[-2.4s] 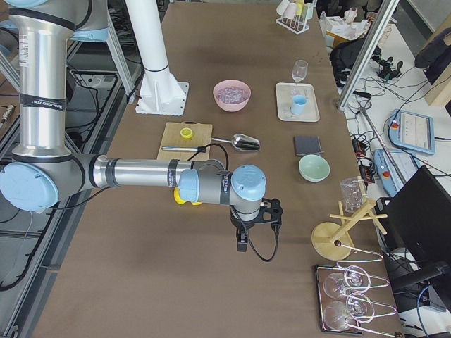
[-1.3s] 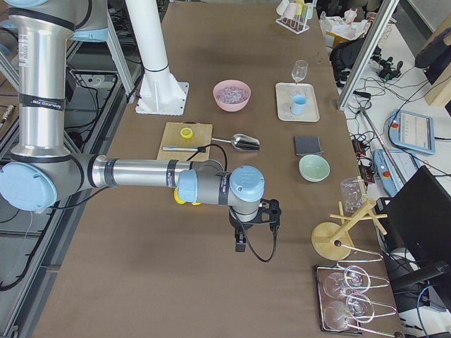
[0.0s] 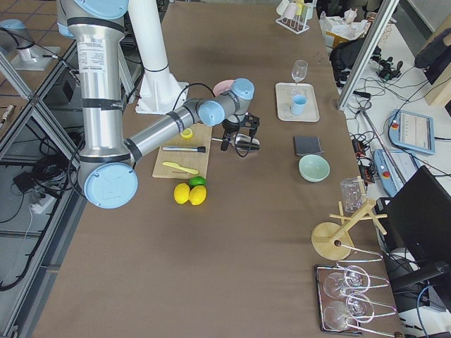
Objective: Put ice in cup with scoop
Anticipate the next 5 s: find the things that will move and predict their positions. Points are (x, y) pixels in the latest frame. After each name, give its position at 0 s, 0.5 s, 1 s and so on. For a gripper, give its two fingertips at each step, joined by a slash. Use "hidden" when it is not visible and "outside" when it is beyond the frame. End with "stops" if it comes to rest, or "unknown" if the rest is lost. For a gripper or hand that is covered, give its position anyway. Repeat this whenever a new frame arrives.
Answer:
robot's left gripper: outside/(248, 0) outside/(248, 2) (250, 1)/(248, 7) (248, 11)/(245, 15) (247, 19)/(241, 23) (243, 32)/(233, 34) (238, 47)/(226, 48) (239, 59)/(225, 59) (242, 67)/(229, 68) (241, 75)/(227, 75) (237, 81)/(223, 80)
robot's right gripper: (228, 136)/(223, 151) (226, 129)/(223, 144) (219, 133)/(217, 147) (218, 137)/(217, 150) (218, 137)/(217, 149) (217, 138)/(216, 148) stops

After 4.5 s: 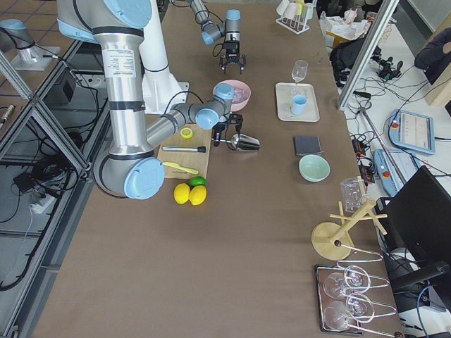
metal ice scoop: (241, 142) (241, 142) (242, 141) (251, 139) (263, 137) (267, 133) (265, 128) (261, 122) (253, 115) (242, 106) (231, 98)
robot's left gripper: (241, 76)/(226, 76) (237, 81)/(223, 80) (236, 86)/(222, 86) (241, 86)/(226, 86) stops
robot's right gripper: (216, 140)/(216, 146) (216, 141)/(216, 145) (217, 141)/(216, 144) (217, 137)/(217, 141) (230, 136)/(230, 140) (246, 145)/(248, 148) (245, 142)/(248, 144) (243, 133)/(247, 135) (235, 120)/(239, 122) (223, 112)/(227, 113) (214, 105)/(218, 107)

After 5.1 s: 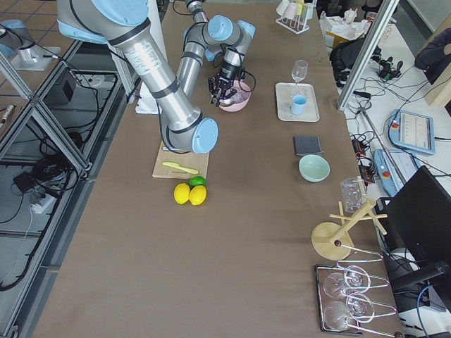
robot's right gripper: (213, 105)/(217, 107) (209, 99)/(213, 101) (213, 97)/(216, 100) (212, 96)/(216, 98) (212, 96)/(216, 98) (213, 96)/(216, 98) (213, 96)/(217, 98) (216, 97)/(219, 99) (218, 96)/(221, 98) (219, 96)/(223, 98) (219, 100)/(222, 102)

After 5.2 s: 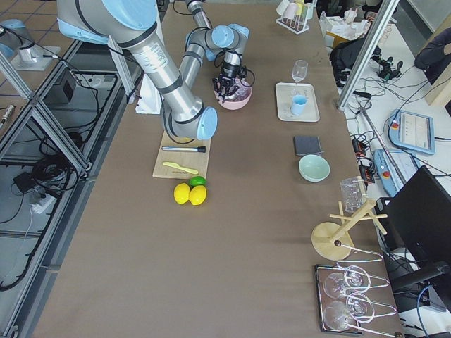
metal ice scoop: (233, 92) (233, 91) (233, 91) (233, 90) (233, 90) (234, 87) (234, 78) (244, 76) (262, 81) (270, 87) (278, 93)
robot's left gripper: (241, 87)/(227, 88) (242, 87)/(227, 87) (242, 87)/(228, 87) (243, 86)/(229, 86) (244, 85)/(229, 86) (244, 83)/(229, 84) (244, 83)/(230, 84) (245, 83)/(230, 84) (249, 79)/(234, 79) (249, 68)/(235, 69) (251, 52)/(239, 55)
robot's right gripper: (218, 102)/(222, 103) (219, 103)/(222, 104) (219, 103)/(223, 104) (220, 102)/(224, 103) (221, 104)/(225, 105) (221, 103)/(225, 104) (222, 98)/(226, 99) (230, 96)/(234, 97) (246, 99)/(249, 100) (254, 106)/(257, 108) (258, 104)/(261, 107)

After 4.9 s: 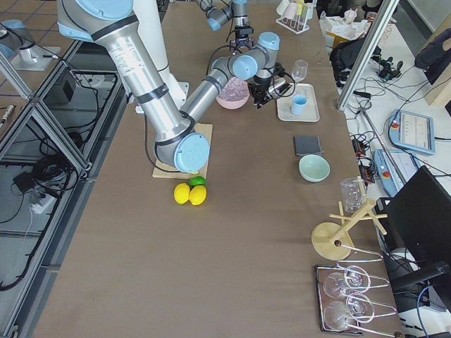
metal ice scoop: (277, 92) (283, 95) (286, 97) (285, 95) (284, 95) (284, 94) (284, 94) (284, 94) (282, 95) (280, 96) (277, 99)
robot's left gripper: (251, 54)/(238, 57) (256, 39)/(244, 44) (261, 22)/(252, 30) (258, 11)/(253, 19) (254, 7)/(252, 13) (255, 6)/(254, 11) (254, 6)/(255, 11) (255, 7)/(255, 11) (254, 7)/(255, 12) (254, 5)/(255, 10) (252, 4)/(254, 9)
robot's right gripper: (257, 104)/(260, 107) (265, 103)/(267, 106) (265, 100)/(267, 103) (266, 97)/(268, 100) (267, 94)/(269, 97) (266, 94)/(268, 97) (266, 94)/(268, 97) (267, 94)/(269, 97) (266, 93)/(269, 96) (264, 93)/(266, 96) (251, 107)/(254, 110)

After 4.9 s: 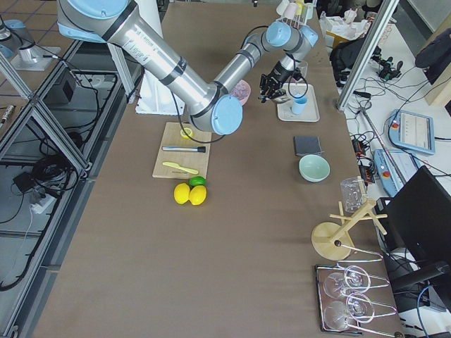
metal ice scoop: (278, 97) (273, 110) (268, 123) (262, 132) (255, 136) (251, 139) (247, 143) stops
robot's right gripper: (254, 105)/(256, 108) (244, 113)/(245, 117) (242, 118)/(242, 122) (233, 131)/(233, 134) (223, 134)/(223, 137) (222, 139)/(222, 142) (222, 141)/(221, 144) (222, 143)/(222, 146) (222, 144)/(222, 147) (223, 145)/(223, 148) (224, 141)/(223, 149)

